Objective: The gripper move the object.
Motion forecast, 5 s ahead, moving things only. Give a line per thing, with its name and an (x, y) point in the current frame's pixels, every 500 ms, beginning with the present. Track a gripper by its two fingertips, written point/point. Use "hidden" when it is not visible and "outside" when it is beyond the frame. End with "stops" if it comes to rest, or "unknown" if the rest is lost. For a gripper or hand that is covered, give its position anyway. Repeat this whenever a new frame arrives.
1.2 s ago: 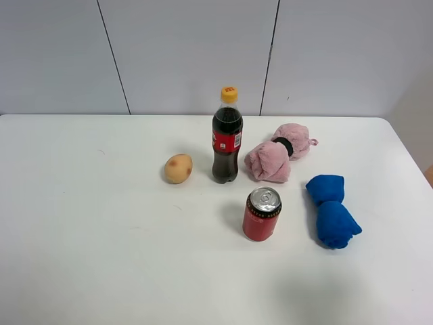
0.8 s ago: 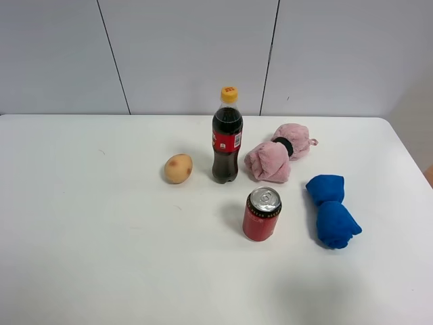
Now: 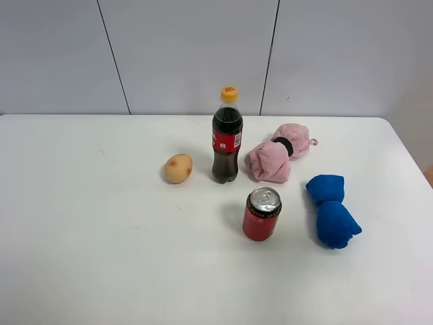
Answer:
blue rolled towel: (332, 211) (332, 211) (332, 211) (332, 211) (332, 211) (319, 180) (269, 174) (209, 182) (158, 191) (162, 202) (165, 213)
black robot gripper: outside (363, 167)/(423, 175) (331, 185)/(381, 192) (310, 200)/(353, 203) (313, 216)/(346, 213) (303, 187)/(328, 183) (255, 182)/(279, 176) (197, 193)/(218, 183) (149, 204)/(168, 191) (153, 215)/(171, 202) (157, 226)/(174, 212)

